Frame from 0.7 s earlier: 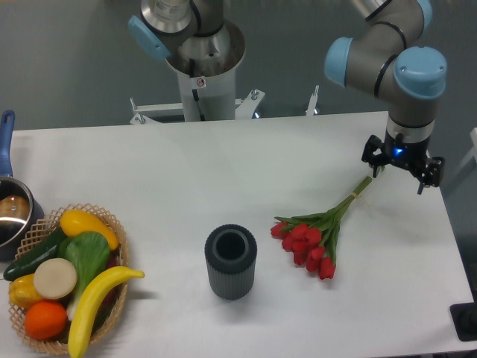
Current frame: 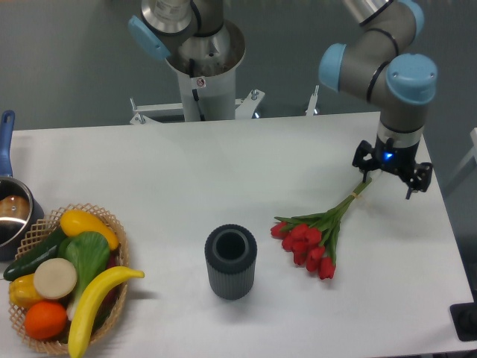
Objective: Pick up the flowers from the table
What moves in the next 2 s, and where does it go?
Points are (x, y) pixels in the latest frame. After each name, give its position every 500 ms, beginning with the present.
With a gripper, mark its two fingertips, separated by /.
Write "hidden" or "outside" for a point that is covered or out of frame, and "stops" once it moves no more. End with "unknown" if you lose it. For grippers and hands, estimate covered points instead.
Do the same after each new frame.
gripper: (406, 196)/(366, 181) (383, 210)/(346, 192) (347, 225)/(314, 205) (332, 233)/(303, 215) (337, 217)/(337, 217)

